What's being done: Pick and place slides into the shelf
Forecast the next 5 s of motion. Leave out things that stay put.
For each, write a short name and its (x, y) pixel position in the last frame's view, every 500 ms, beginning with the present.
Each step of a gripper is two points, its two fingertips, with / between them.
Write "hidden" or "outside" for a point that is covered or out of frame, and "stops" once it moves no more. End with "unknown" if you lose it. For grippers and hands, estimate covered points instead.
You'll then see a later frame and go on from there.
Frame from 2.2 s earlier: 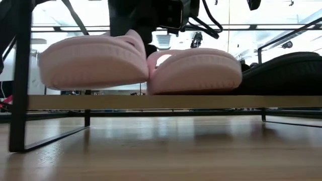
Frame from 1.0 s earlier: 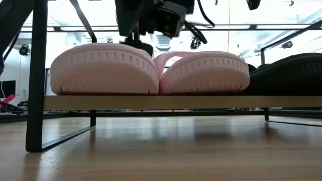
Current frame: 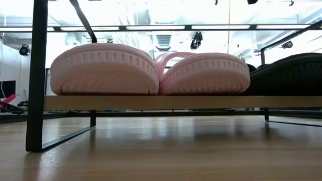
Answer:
robot's left gripper: outside outside outside outside outside (74, 12)/(74, 12) (76, 31)/(76, 31) (78, 41)/(78, 41) (78, 43)/(78, 43) stops
robot's right gripper: outside outside outside outside outside outside outside outside (238, 2)/(238, 2) (248, 10)/(248, 10) (261, 13)/(261, 13)

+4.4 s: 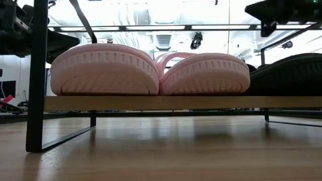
robot's right gripper: (243, 7)/(243, 7) (260, 9)/(260, 9) (263, 18)/(263, 18) (257, 15)/(257, 15) (252, 28)/(252, 28) (251, 33)/(251, 33) stops

